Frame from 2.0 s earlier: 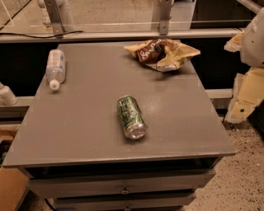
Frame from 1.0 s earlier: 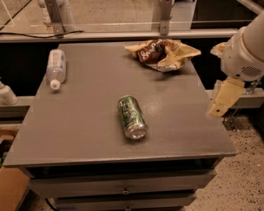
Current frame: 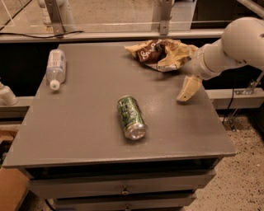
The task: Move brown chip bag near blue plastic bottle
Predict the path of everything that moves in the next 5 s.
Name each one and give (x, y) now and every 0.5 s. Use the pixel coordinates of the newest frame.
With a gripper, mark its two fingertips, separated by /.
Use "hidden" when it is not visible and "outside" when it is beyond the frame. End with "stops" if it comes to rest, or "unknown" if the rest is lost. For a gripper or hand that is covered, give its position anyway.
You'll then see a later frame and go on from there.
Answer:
robot gripper with yellow fingers: (179, 100)/(188, 49) (180, 99)/(189, 49) (180, 100)/(189, 49) (180, 100)/(189, 49) (181, 94)/(187, 54) (181, 85)/(185, 63) (181, 77)/(182, 72) (182, 77)/(190, 46) (183, 77)/(198, 20) (186, 61)/(207, 6) (186, 57)/(207, 1)

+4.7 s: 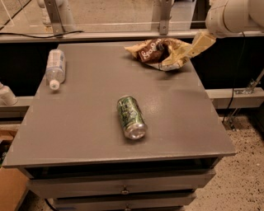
brown chip bag: (162, 54) (162, 54) (162, 54) (162, 54) (161, 54) (161, 54) (158, 51) (154, 46) (145, 43) (131, 41) (113, 42)
robot gripper with yellow fingers: (188, 55)/(210, 1) (186, 57)/(206, 1) (184, 59)/(202, 1) (181, 62)/(196, 5) (175, 66)/(188, 17) (169, 71)/(180, 29) (166, 63)/(172, 38) (164, 49)/(165, 40) (156, 38)/(156, 32) (143, 31)/(143, 25) (127, 33)/(126, 26)

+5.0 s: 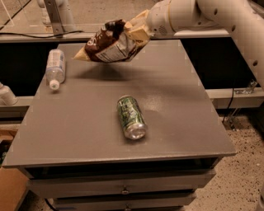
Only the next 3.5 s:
brown chip bag: (113, 42) (102, 52) (96, 59) (91, 66) (89, 68) (89, 70) (91, 71) (92, 72)
robot gripper with yellow fingers: (127, 33)/(126, 26) (117, 42)/(116, 35) (111, 51)/(111, 44) (108, 59)/(107, 53) (107, 64)/(106, 58) (110, 70)/(110, 56) (115, 80)/(116, 44) (121, 86)/(125, 33)

